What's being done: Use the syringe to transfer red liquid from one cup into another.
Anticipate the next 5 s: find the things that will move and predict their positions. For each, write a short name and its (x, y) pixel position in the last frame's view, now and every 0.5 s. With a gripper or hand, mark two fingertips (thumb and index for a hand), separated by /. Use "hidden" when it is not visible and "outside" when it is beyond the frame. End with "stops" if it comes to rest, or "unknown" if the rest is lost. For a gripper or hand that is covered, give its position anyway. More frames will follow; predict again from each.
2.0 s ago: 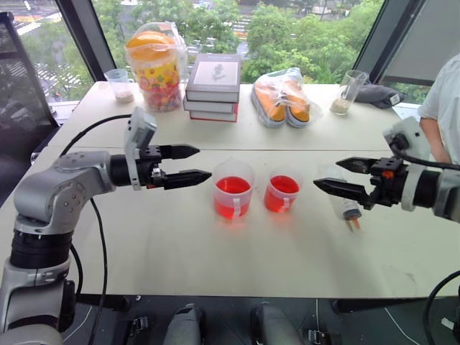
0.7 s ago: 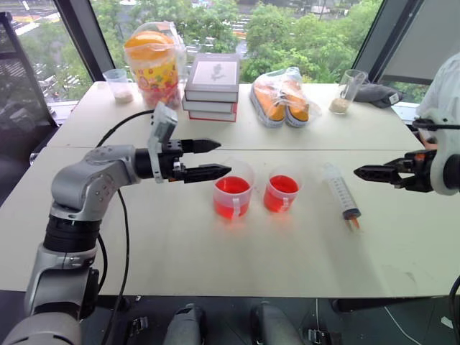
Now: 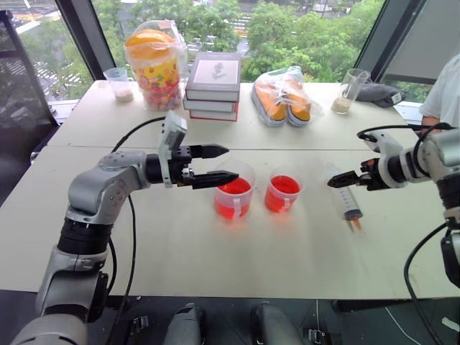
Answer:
clear plastic syringe: (342, 194) (345, 193) (336, 133) (258, 75) (240, 138) (233, 163) (234, 165) (235, 167) (235, 166) (235, 164) (234, 156)
left gripper: (239, 175)/(229, 149) (239, 174)/(226, 147) (233, 167)/(221, 141) (220, 147)/(209, 123) (226, 155)/(217, 129) (234, 157)/(226, 135) (238, 150)/(232, 136) (242, 143)/(239, 138) (242, 136)/(239, 133) (242, 131)/(239, 128) (237, 141)/(229, 121)
right gripper: (327, 184)/(333, 179) (325, 186)/(331, 181) (317, 127)/(325, 123) (241, 69)/(267, 62) (227, 135)/(248, 123) (222, 162)/(240, 148) (221, 163)/(240, 150) (221, 164)/(240, 153) (222, 164)/(241, 153) (222, 164)/(241, 152) (221, 159)/(240, 147)
human hand: outside (451, 162)/(448, 172) outside (456, 161)/(446, 167) (452, 158)/(443, 164) (452, 160)/(443, 166) (455, 164)/(446, 170) (458, 169)/(450, 175) stops

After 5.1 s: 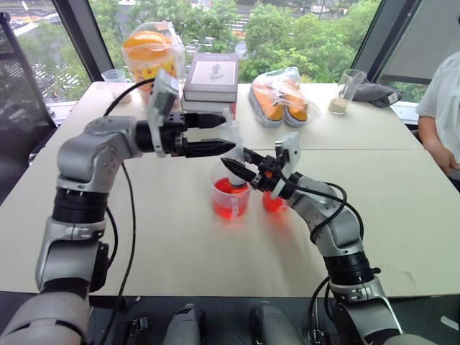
clear plastic syringe: (234, 154) (249, 112) (282, 105) (294, 132) (296, 139) (294, 140) (295, 138) (298, 134) (313, 142) (333, 162) (350, 188)
left gripper: (236, 144)/(227, 119) (224, 149)/(215, 127) (259, 137)/(252, 111) (298, 123)/(294, 94) (317, 119)/(310, 94) (309, 105)/(306, 100) (306, 108)/(304, 102) (306, 113)/(303, 100) (286, 126)/(277, 103) (257, 144)/(247, 121) (234, 162)/(221, 137)
right gripper: (221, 158)/(239, 146) (234, 116)/(256, 106) (265, 106)/(290, 99) (278, 130)/(302, 125) (280, 137)/(304, 131) (278, 138)/(302, 132) (279, 133)/(304, 125) (283, 128)/(308, 120) (297, 135)/(318, 126) (316, 152)/(329, 145) (333, 178)/(339, 172)

